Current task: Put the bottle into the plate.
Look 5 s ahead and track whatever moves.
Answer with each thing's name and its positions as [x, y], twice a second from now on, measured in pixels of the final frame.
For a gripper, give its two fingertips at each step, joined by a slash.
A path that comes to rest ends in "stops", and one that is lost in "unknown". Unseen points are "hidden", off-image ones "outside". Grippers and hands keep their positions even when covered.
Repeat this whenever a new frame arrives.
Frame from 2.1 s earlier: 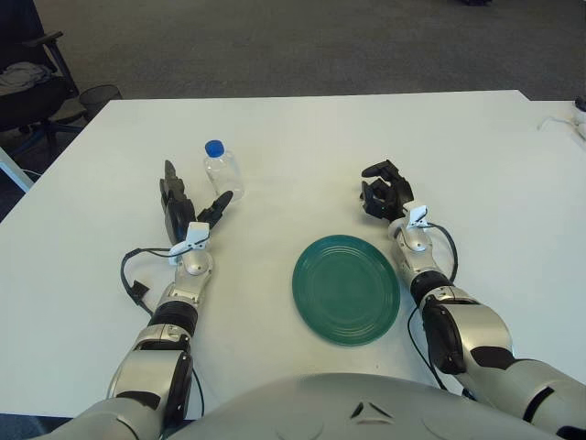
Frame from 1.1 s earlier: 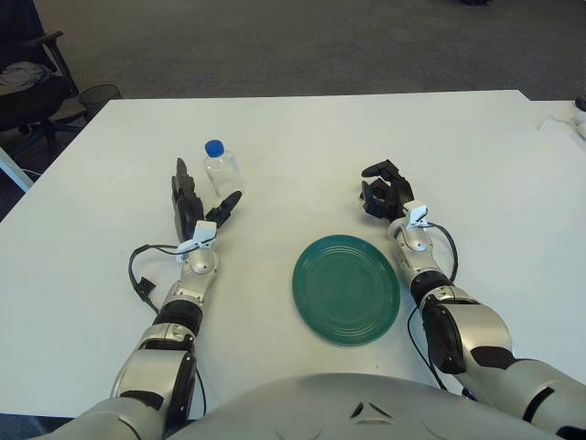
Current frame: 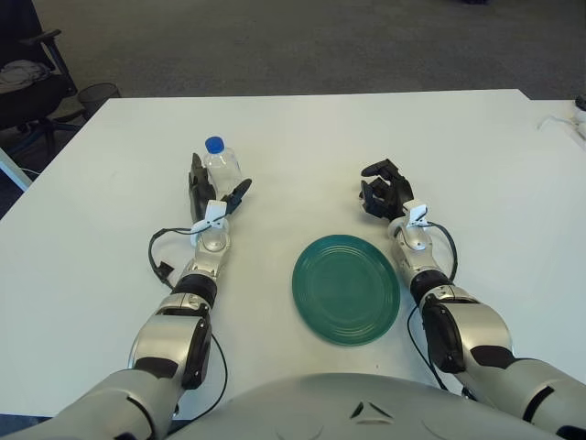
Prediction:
clear bottle with blue cap: [223, 170] [224, 167] [223, 166] [222, 165] [222, 163] [222, 162] [241, 163] [264, 166] [263, 168] [260, 162] [274, 165]
left gripper: [250, 180]/[195, 154] [251, 174]/[197, 151] [247, 171]/[193, 152] [244, 167]/[188, 152] [244, 167]/[192, 153] [246, 168]/[201, 155] [259, 172]/[227, 155] [276, 177]/[256, 153] [276, 178]/[256, 153] [274, 171]/[255, 148] [288, 180]/[281, 148]

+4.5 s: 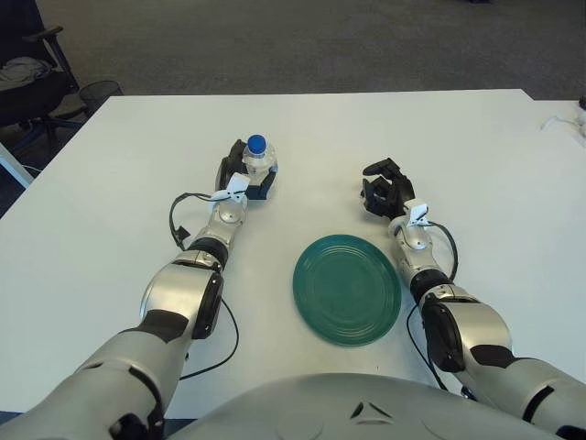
clear bottle with blue cap: [260, 162] [274, 165] [288, 168] [303, 197] [316, 224] [333, 223] [331, 207] [332, 207] [333, 215] [331, 226] [327, 232]
left gripper: [274, 171]/[255, 148] [288, 180]/[281, 148] [303, 188]/[307, 148] [310, 221]/[327, 178] [306, 245]/[341, 210] [320, 236]/[354, 213] [318, 218]/[347, 196] [320, 218]/[349, 197] [321, 223]/[352, 205] [317, 230]/[353, 216] [314, 236]/[351, 225]

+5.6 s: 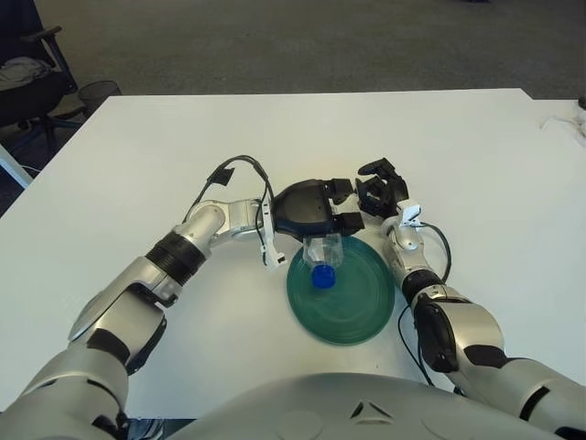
clear bottle with blue cap: [322, 242] [320, 251] [320, 256] [323, 266] [325, 274] [331, 278] [344, 277] [348, 273] [342, 268] [334, 262] [328, 255]
left gripper: [309, 245]/[347, 235] [308, 252]/[345, 243] [306, 256]/[345, 248] [310, 264]/[349, 258] [312, 270]/[352, 266] [316, 272]/[358, 267] [323, 275]/[371, 261] [325, 280]/[387, 241] [321, 280]/[388, 226] [313, 275]/[384, 220] [306, 268]/[381, 214]

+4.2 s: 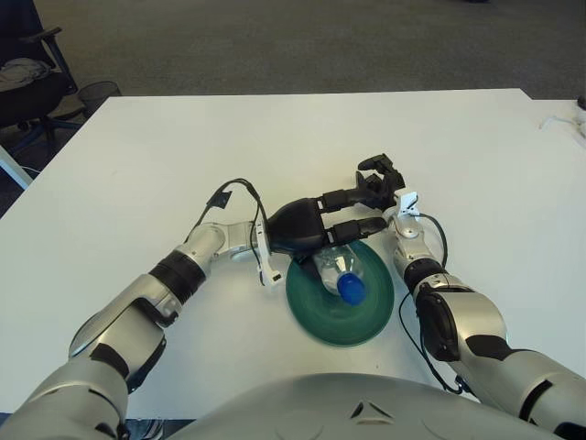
clear bottle with blue cap: [338, 266] [332, 259] [325, 253] [324, 250] [339, 265] [354, 280] [346, 285] [332, 287] [324, 288] stops
green plate: [340, 291] [340, 291] [340, 291] [340, 291] [340, 291] [340, 292] [334, 293] [326, 293] stops
left gripper: [318, 279]/[385, 223] [311, 272]/[383, 217] [303, 265]/[380, 212] [298, 259]/[379, 210] [302, 259]/[385, 222] [306, 259]/[392, 233] [309, 242]/[386, 204] [313, 220]/[377, 165] [286, 171]/[318, 111] [225, 127]/[222, 85] [203, 153]/[202, 133]
right gripper: [358, 172]/[359, 167] [358, 172]/[359, 167] [358, 172]/[359, 167] [358, 172]/[359, 167] [358, 172]/[358, 167] [357, 172]/[358, 167] [353, 172]/[355, 167] [347, 172]/[350, 167] [343, 175]/[346, 169] stops

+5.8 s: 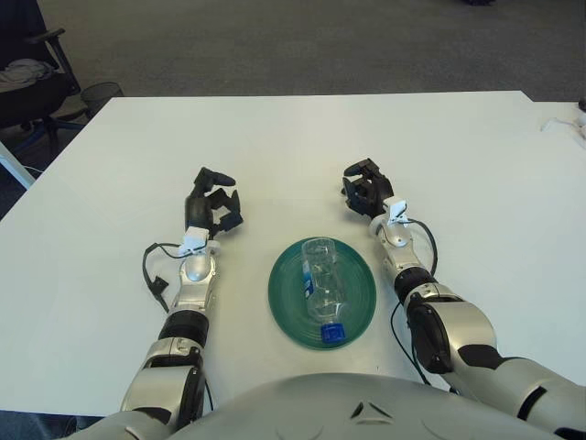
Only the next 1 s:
left gripper: [235, 191]/[234, 182] [245, 200]/[246, 193] [251, 206]/[253, 199]

